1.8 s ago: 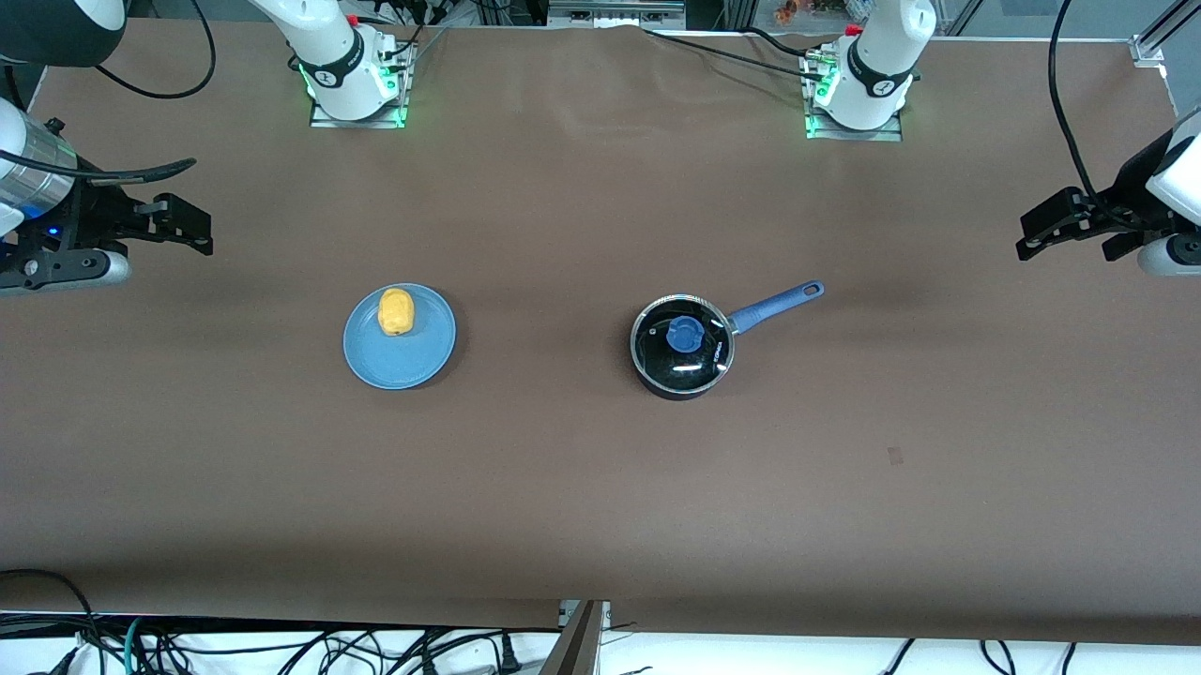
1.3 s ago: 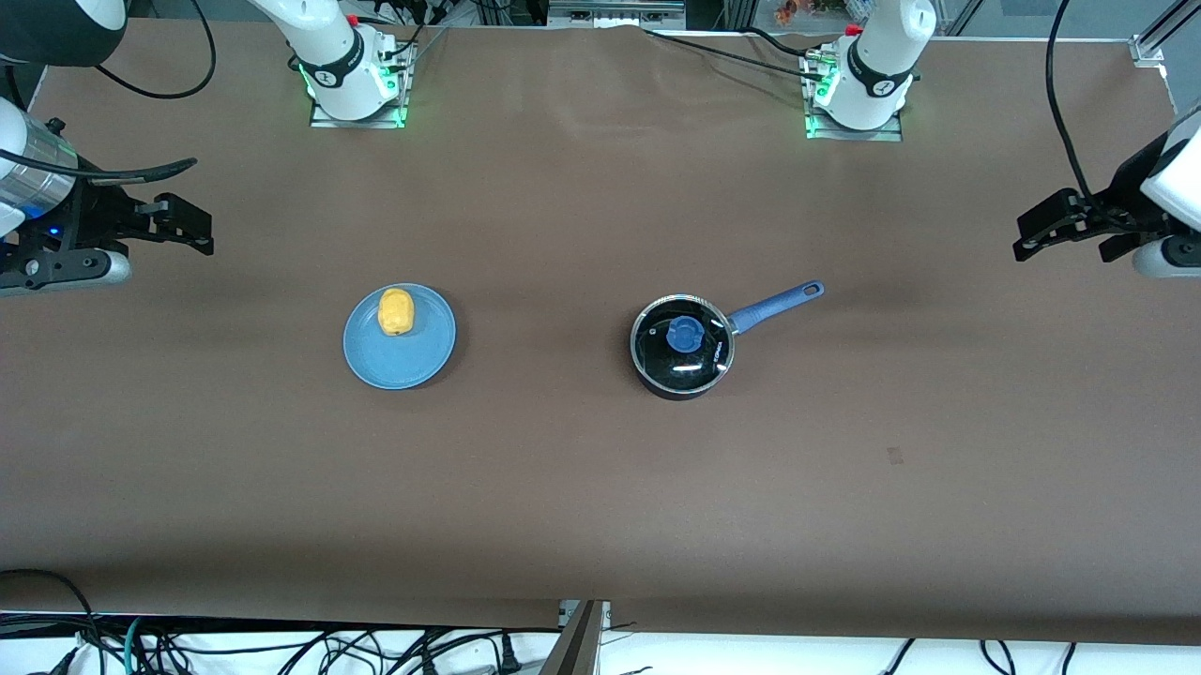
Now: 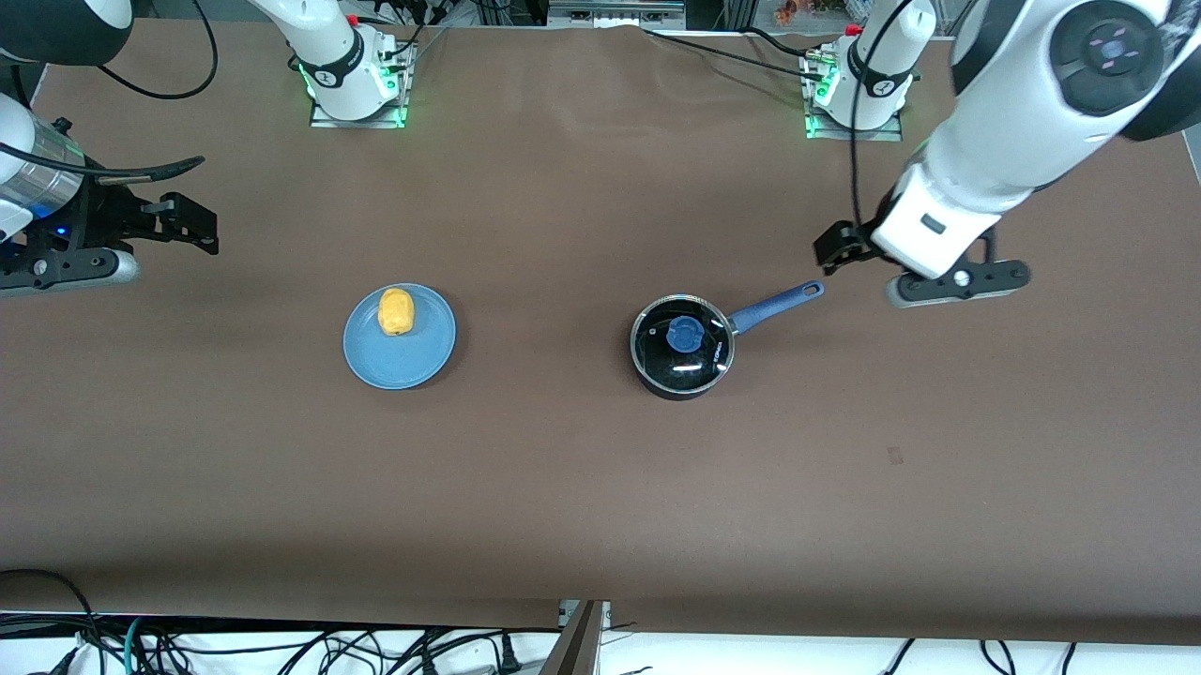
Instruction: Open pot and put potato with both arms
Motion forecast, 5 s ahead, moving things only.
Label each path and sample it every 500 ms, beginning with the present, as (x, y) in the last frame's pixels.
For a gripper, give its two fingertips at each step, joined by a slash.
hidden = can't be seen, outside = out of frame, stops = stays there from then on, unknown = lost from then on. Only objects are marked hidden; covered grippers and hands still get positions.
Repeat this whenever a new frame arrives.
robot's left gripper: (826, 268)/(897, 260) (740, 296)/(805, 285) (698, 315)/(756, 304) (677, 318)/(730, 304) (669, 326)/(719, 308) (660, 333)/(708, 313) (651, 334)/(699, 315) (653, 336)/(700, 316) (655, 337)/(702, 318) stops
robot's right gripper: (135, 256)/(212, 247) (153, 262)/(229, 252) (173, 272)/(246, 262) (185, 280)/(256, 269) (191, 281)/(262, 269) (209, 283)/(279, 270) (225, 297)/(294, 283) (236, 297)/(304, 282) (241, 298)/(309, 282) stops

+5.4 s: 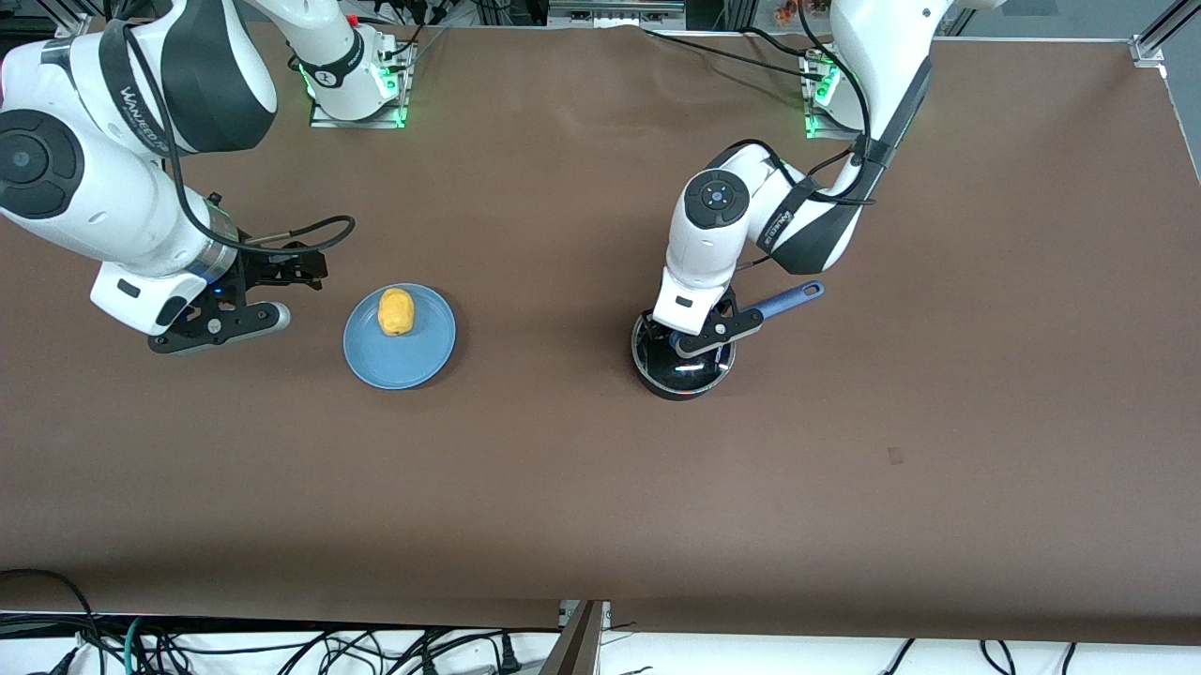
glass lid with blue knob: (681, 343) (693, 354) (737, 361) (816, 364) (925, 369) (967, 378) (963, 381) stops
yellow potato: (396, 311) (396, 311) (396, 311) (396, 311) (396, 311) (397, 311) (420, 314) (465, 319) (509, 324) (560, 330) (616, 337)
robot's left gripper: (663, 338)/(696, 326) (674, 352)/(707, 338) (706, 354)/(742, 340) (802, 353)/(843, 344) (915, 361)/(957, 359) (966, 373)/(1007, 373) (941, 368)/(977, 368) (951, 365)/(986, 364) (946, 370)/(979, 369) (953, 376)/(998, 375) (975, 378)/(1026, 378)
robot's right gripper: (245, 299)/(314, 283) (249, 304)/(318, 287) (289, 331)/(351, 316) (339, 337)/(395, 327) (357, 323)/(408, 317) (364, 312)/(413, 309) (371, 314)/(417, 310) (379, 319)/(410, 316) (436, 316)/(472, 322) (601, 321)/(629, 339) (645, 334)/(671, 351)

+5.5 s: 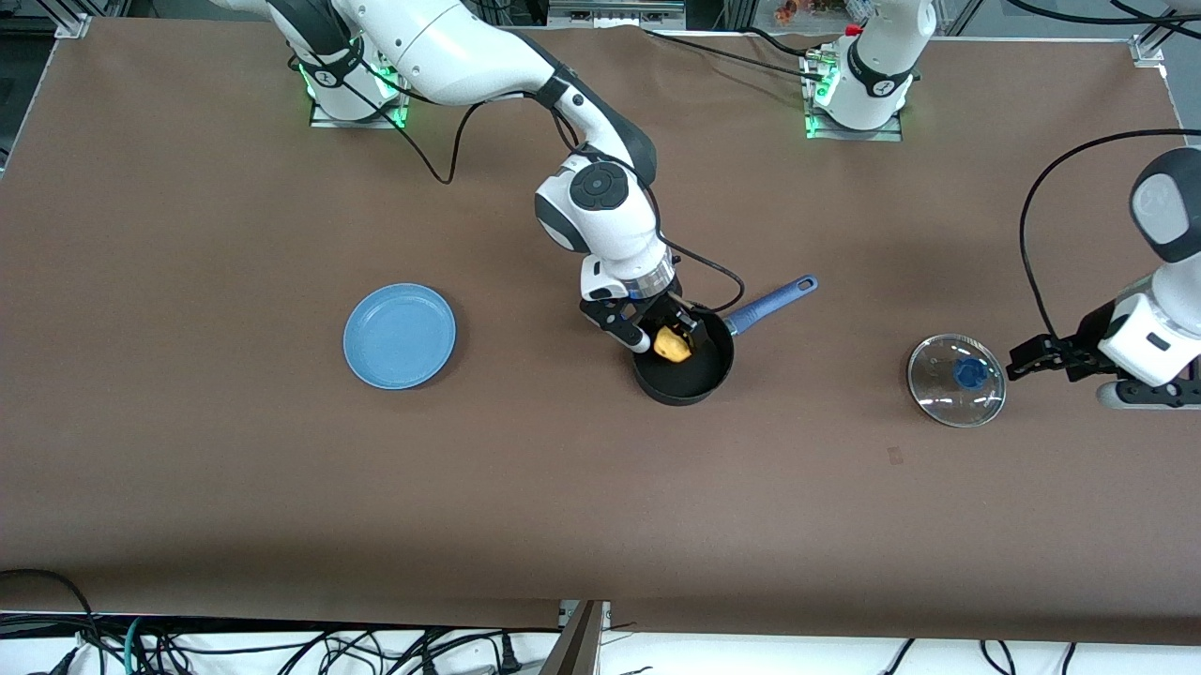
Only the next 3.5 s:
yellow potato: (672, 343) (681, 348) (690, 352) stops
robot's left gripper: (1012, 375)/(1068, 375) (1049, 357)/(1113, 358) (992, 337)/(1055, 334) (966, 320)/(1036, 316) (969, 319)/(1038, 314) (974, 309)/(1040, 303) (987, 289)/(1056, 288) (987, 275)/(1057, 276)
robot's right gripper: (665, 328)/(694, 347) (596, 326)/(643, 351) (419, 329)/(483, 334) (257, 308)/(329, 307) (141, 238)/(218, 243) stops

